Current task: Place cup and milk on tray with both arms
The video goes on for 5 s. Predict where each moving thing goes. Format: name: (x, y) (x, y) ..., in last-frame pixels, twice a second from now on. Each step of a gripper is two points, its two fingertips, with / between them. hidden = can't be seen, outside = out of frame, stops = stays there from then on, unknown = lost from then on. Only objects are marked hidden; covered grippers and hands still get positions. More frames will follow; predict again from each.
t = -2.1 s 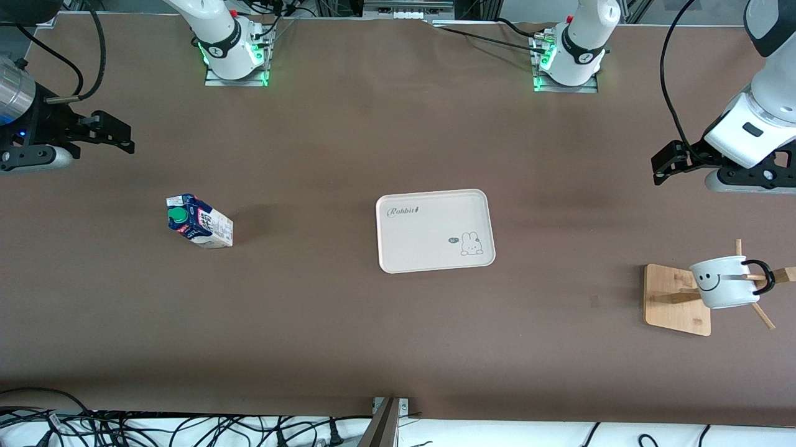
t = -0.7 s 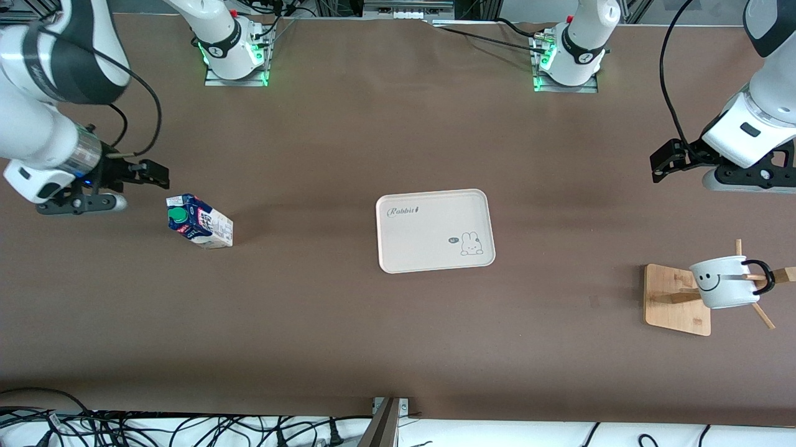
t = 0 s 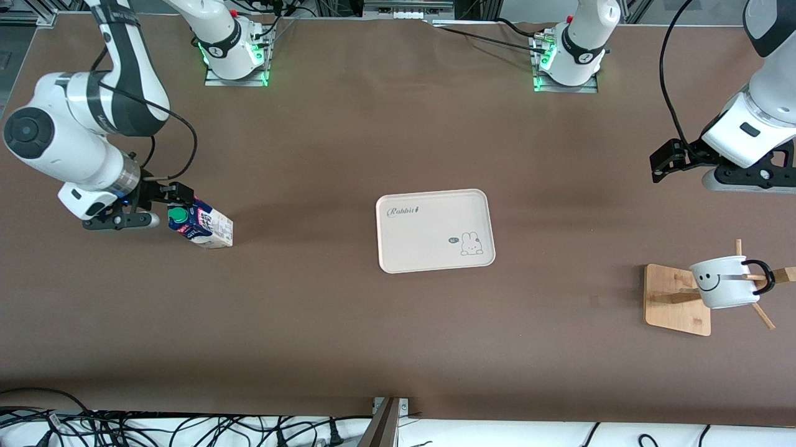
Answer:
blue and white milk carton: (200, 221) (200, 221) (222, 221) (246, 221) (293, 220) (331, 219) (368, 218) (396, 217) stops
robot's left gripper: (656, 178)/(707, 180) (656, 178)/(707, 180) (656, 178)/(707, 180) (656, 178)/(707, 180) (656, 178)/(707, 180) (656, 178)/(707, 180) (656, 178)/(707, 180) (654, 181)/(706, 183) (654, 218)/(704, 219) (669, 235)/(711, 221) (688, 254)/(721, 239)
robot's right gripper: (150, 207)/(188, 205) (158, 211)/(194, 209) (169, 212)/(190, 211) (181, 209)/(203, 207) (275, 206)/(298, 205) (363, 206)/(385, 205) (379, 209)/(400, 208) (381, 210)/(402, 209) (376, 211)/(405, 209) (369, 207)/(409, 207) (294, 197)/(339, 198)

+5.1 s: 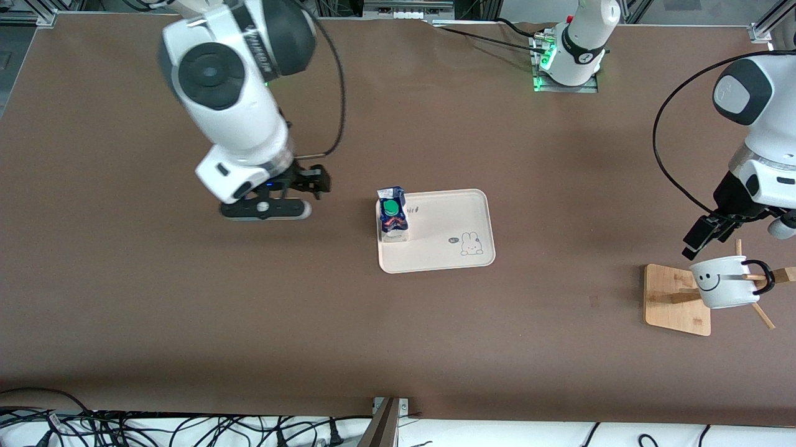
white smiley cup: (729, 282) (729, 282) (730, 285) (731, 289) (726, 289) (713, 289) (677, 252) (637, 196) (597, 188) (558, 194) (504, 207)
robot's left gripper: (688, 257)/(717, 241) (699, 272)/(723, 255) (701, 280)/(718, 265) (704, 279)/(711, 273) (703, 278)/(705, 277) (687, 273)/(688, 271) (654, 234)/(656, 233) (624, 173)/(627, 173) (589, 135)/(592, 135) (545, 170)/(548, 169) (477, 214)/(479, 213)
robot's right gripper: (269, 196)/(315, 196) (175, 171)/(224, 168) (103, 150)/(153, 142) (72, 126)/(123, 119) (62, 132)/(115, 127) (51, 133)/(105, 130) (44, 133)/(98, 130) stops

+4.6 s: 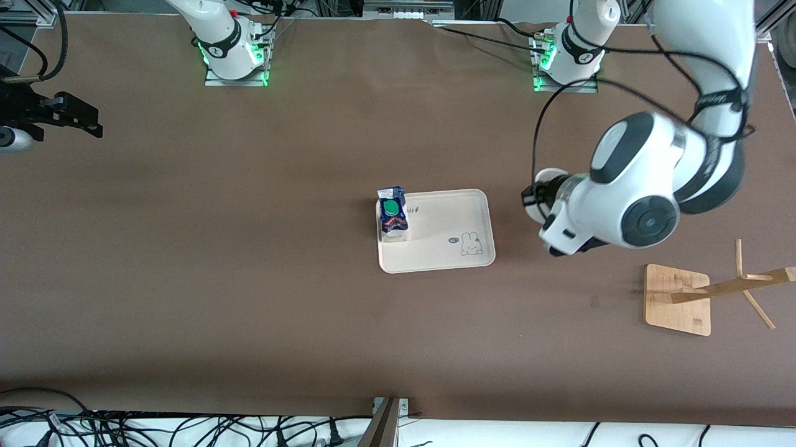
white smiley cup: (551, 195) (494, 210) (466, 211) (458, 206) stops
robot's left gripper: (536, 183)/(539, 183) (468, 217)/(470, 216) (444, 204)/(446, 203) (440, 213)/(459, 202) (477, 221)/(512, 204) (557, 222)/(601, 214) (662, 209)/(713, 207) (662, 192)/(713, 190) (672, 191)/(723, 187) (667, 183)/(717, 179) (665, 179)/(715, 176)

